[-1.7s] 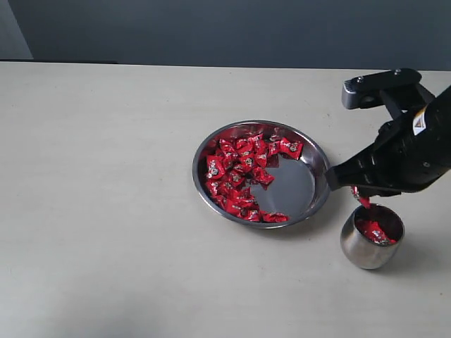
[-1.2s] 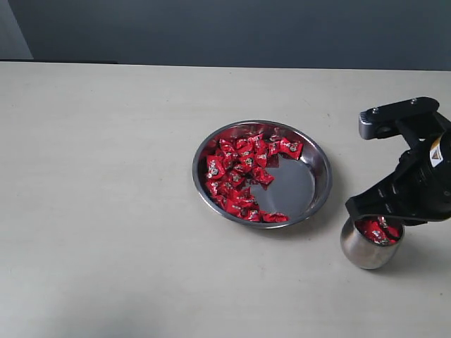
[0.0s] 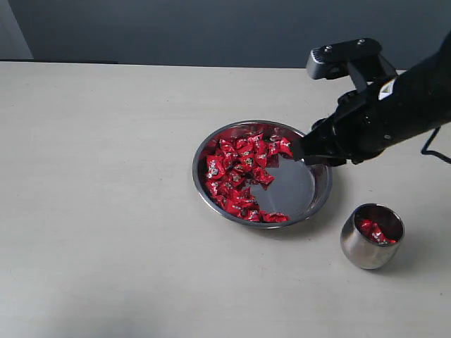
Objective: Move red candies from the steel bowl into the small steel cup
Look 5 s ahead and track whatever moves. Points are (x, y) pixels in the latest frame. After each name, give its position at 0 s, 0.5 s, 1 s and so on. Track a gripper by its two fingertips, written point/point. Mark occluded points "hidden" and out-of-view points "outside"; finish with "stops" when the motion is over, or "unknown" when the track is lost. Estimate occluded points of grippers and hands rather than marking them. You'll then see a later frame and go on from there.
red wrapped candy: (262, 177) (262, 177) (262, 177) (262, 176) (261, 175) (312, 188) (362, 201) (383, 209) (381, 216) (376, 223) (376, 223)
robot's right gripper: (302, 157)/(322, 151) (264, 159)/(282, 153) (254, 179)/(271, 174) (258, 180)/(267, 177) (261, 175)/(261, 175) (272, 150)/(272, 150) (365, 178)/(366, 177) (394, 214)/(394, 214) (388, 215)/(407, 210) (344, 169)/(363, 165) (289, 170)/(309, 164)

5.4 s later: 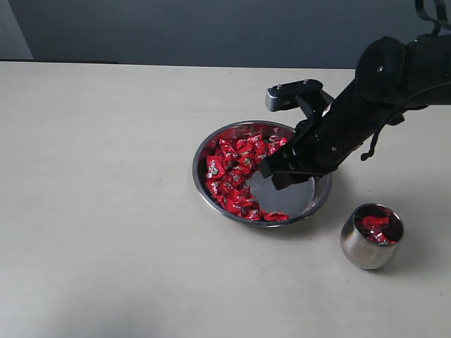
red wrapped candy: (246, 202) (246, 202) (247, 202) (247, 201) hidden hidden hidden (376, 223) stops
robot's right gripper: (271, 184)/(290, 178) (238, 199)/(255, 192) (241, 210)/(258, 203) (249, 206)/(249, 205) (250, 175)/(250, 175) (340, 150)/(340, 150) (395, 204)/(396, 204) (383, 220)/(395, 215) (310, 172)/(324, 167) (274, 168)/(290, 162) (262, 172)/(278, 165)

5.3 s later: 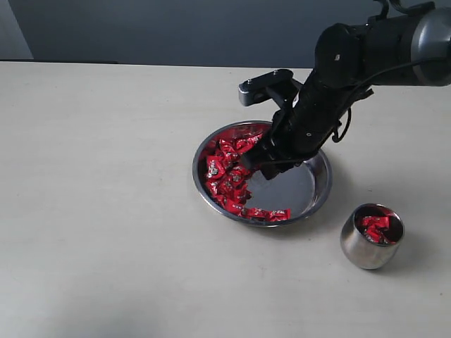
red wrapped candy: (245, 163) (245, 163) hidden hidden hidden hidden (243, 169) (245, 161) (284, 153) (346, 165) (374, 203)
robot's right gripper: (260, 176)/(275, 169) (256, 199)/(270, 192) (227, 171)/(248, 163) (236, 173)/(257, 163) (235, 167)/(256, 158) (237, 172)/(253, 165) (245, 167)/(249, 165) (250, 159)/(250, 159) (273, 141)/(273, 141) (357, 162)/(357, 162) (379, 199)/(379, 199)

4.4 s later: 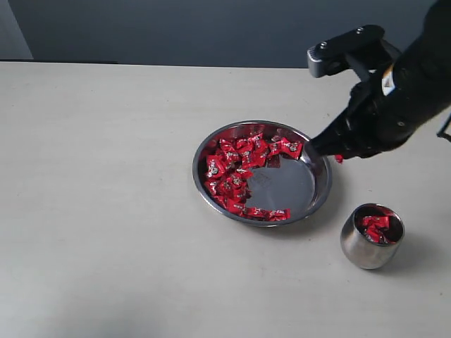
red wrapped candy: (338, 154) (372, 201) (379, 212) (374, 221) (370, 218) (366, 215) stops
robot's right gripper: (342, 152)/(342, 152) (377, 199)/(377, 199) (386, 205)/(386, 205) (385, 211)/(385, 211) (376, 219)/(389, 215) (358, 167)/(372, 162) (284, 155)/(295, 150) (232, 173)/(250, 166) (231, 178)/(248, 171) (229, 176)/(244, 171) (235, 175)/(238, 174)

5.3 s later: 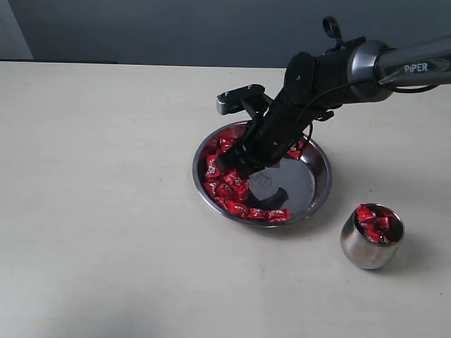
red wrapped candy: (240, 175) (262, 167) hidden hidden hidden hidden hidden (383, 223) (385, 225) stops
robot's right gripper: (237, 174)/(240, 173) (253, 158)/(256, 157) (312, 160)/(316, 158) (369, 191)/(372, 190) (394, 205)/(397, 204) (397, 207)/(399, 206) (394, 209)/(403, 206) (382, 213)/(391, 211) (382, 217)/(397, 212) (371, 202)/(386, 197) (356, 168)/(356, 168)

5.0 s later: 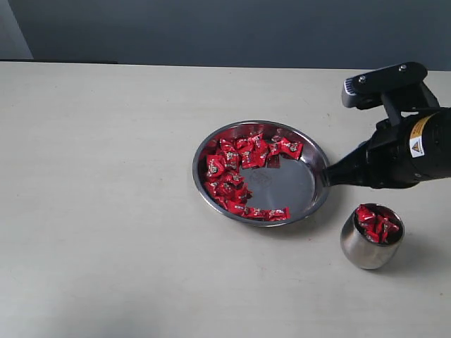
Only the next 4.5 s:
robot's right gripper: (356, 168)/(356, 168) (341, 132)/(341, 132) (320, 121)/(320, 121) (317, 132)/(317, 132) (401, 141)/(401, 141) (425, 29)/(425, 29) outside outside outside outside

